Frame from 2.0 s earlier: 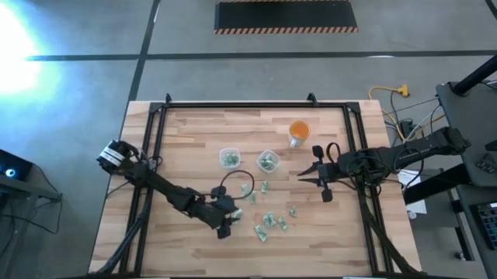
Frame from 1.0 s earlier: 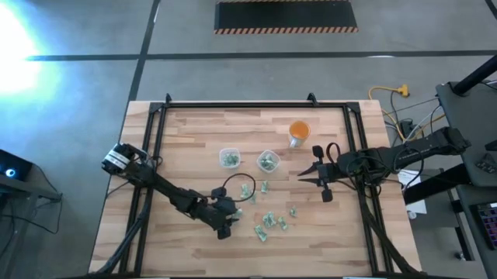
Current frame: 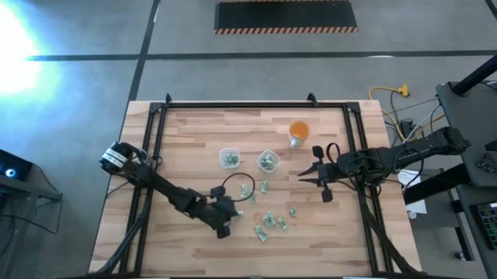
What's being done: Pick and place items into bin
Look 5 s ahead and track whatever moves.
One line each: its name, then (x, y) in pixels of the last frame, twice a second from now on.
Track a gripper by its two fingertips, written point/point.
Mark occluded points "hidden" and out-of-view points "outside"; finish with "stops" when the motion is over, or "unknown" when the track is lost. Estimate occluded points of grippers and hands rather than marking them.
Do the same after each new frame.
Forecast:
green wrapped candy: (237, 214) (236, 204) (228, 164) (230, 159) stops
robot's left gripper: (237, 214)/(237, 214) (236, 203)/(236, 203) (227, 165)/(227, 165) (230, 153)/(230, 153) (229, 152)/(230, 154) (230, 158)/(232, 163) (220, 177)/(220, 183) (218, 185)/(218, 192) stops
robot's right gripper: (298, 179)/(298, 177) (298, 179)/(298, 177) (298, 179)/(298, 176) (298, 179)/(298, 176) (298, 179)/(298, 177) (299, 186)/(299, 183) (295, 201)/(294, 199) (295, 209)/(293, 207) stops

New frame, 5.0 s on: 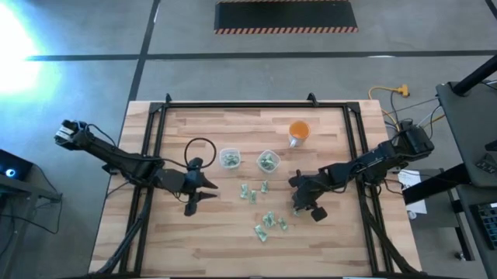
green wrapped candy: (295, 211) (295, 211) (291, 206) (275, 176) (268, 160) stops
robot's left gripper: (217, 188)/(217, 195) (217, 188)/(217, 195) (217, 188)/(217, 195) (217, 189)/(217, 195) (217, 189)/(217, 195) (217, 189)/(217, 195) (221, 190)/(221, 196) (233, 196)/(233, 203) (241, 196)/(242, 202) (243, 194)/(243, 200) (244, 191)/(244, 197)
robot's right gripper: (296, 210)/(295, 208) (296, 209)/(296, 209) (290, 207)/(290, 207) (274, 173)/(274, 173) (269, 158)/(269, 158) (269, 157)/(269, 155) (269, 157)/(269, 151) (279, 174)/(277, 169) (287, 186)/(286, 181) stops

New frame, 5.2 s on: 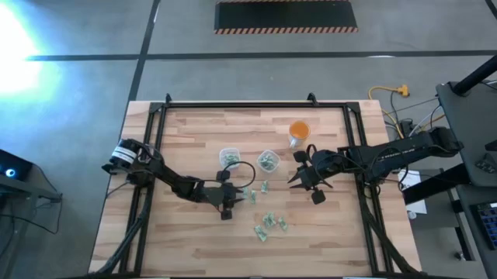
green wrapped candy: (246, 191) (246, 191) (247, 191) (248, 191) (248, 194) (248, 195) (247, 196) (246, 196) (246, 196) (245, 194) (241, 181)
robot's left gripper: (243, 192)/(243, 198) (243, 192)/(244, 197) (243, 194)/(243, 194) (245, 194)/(245, 194) (243, 191)/(243, 191) (250, 192)/(251, 201) (249, 191)/(249, 201) (247, 192)/(247, 201) (246, 195)/(246, 199) (245, 195)/(245, 195) (236, 172)/(236, 173)

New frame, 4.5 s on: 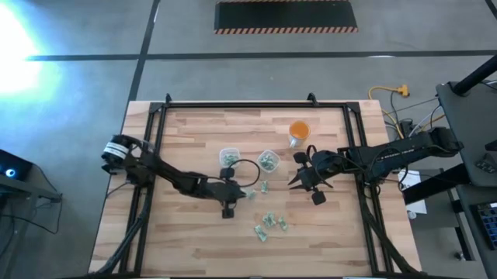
green wrapped candy: (245, 194) (241, 181) (237, 169) (232, 157) stops
robot's left gripper: (245, 195)/(245, 195) (236, 172)/(236, 173) (232, 154)/(232, 154) (232, 153)/(233, 154) (230, 151)/(232, 157) (233, 165)/(234, 172) (231, 184)/(230, 192) (230, 194)/(230, 202) (225, 198)/(225, 206) stops
robot's right gripper: (290, 188)/(289, 186) (290, 188)/(289, 186) (289, 188)/(288, 186) (290, 188)/(288, 186) (290, 188)/(288, 186) (287, 191)/(286, 189) (293, 201)/(291, 199) (295, 211)/(294, 208) (276, 223)/(274, 221) (279, 226)/(274, 220) (281, 226)/(276, 219)

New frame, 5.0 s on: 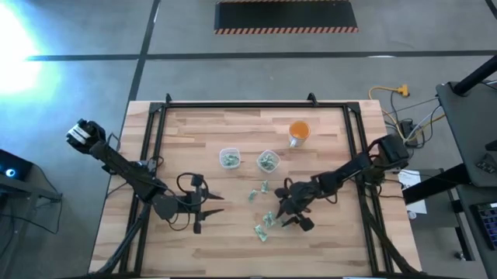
green wrapped candy: (282, 222) (281, 221) (276, 205) (270, 176) (269, 159) stops
robot's left gripper: (224, 199)/(224, 208) (223, 199)/(223, 207) (223, 197)/(223, 206) (223, 196)/(223, 204) (223, 194)/(223, 203) (223, 194)/(223, 202) (223, 194)/(224, 203) (223, 194)/(224, 203) (231, 198)/(232, 206) (241, 202)/(242, 210) (248, 195)/(250, 202)
robot's right gripper: (281, 226)/(276, 219) (281, 225)/(278, 220) (280, 220)/(280, 220) (269, 177)/(269, 177) (269, 158)/(269, 158) (266, 161)/(266, 161) (265, 163)/(265, 161) (266, 163)/(267, 155) (274, 182)/(272, 173) (283, 191)/(280, 182) (285, 192)/(282, 184)

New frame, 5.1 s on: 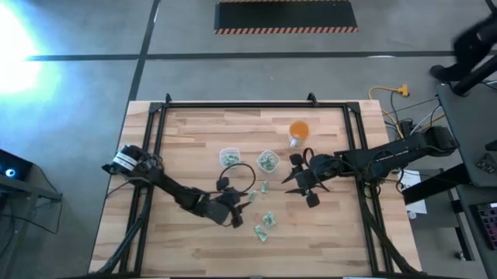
green wrapped candy: (252, 195) (252, 195) (252, 195) (251, 195) (243, 183) (229, 157) stops
robot's left gripper: (247, 194)/(250, 201) (247, 192)/(250, 198) (248, 193)/(251, 199) (249, 196)/(249, 196) (242, 184)/(242, 184) (226, 157)/(226, 157) (225, 157)/(225, 157) (224, 156)/(226, 160) (228, 157)/(232, 164) (227, 163)/(231, 170) (226, 164)/(229, 171)
robot's right gripper: (285, 192)/(282, 184) (285, 191)/(283, 184) (285, 191)/(283, 185) (285, 191)/(283, 185) (285, 191)/(283, 185) (285, 191)/(283, 185) (286, 191)/(284, 186) (286, 191)/(284, 186) (280, 193)/(278, 189) (266, 194)/(264, 187) (264, 192)/(263, 183)

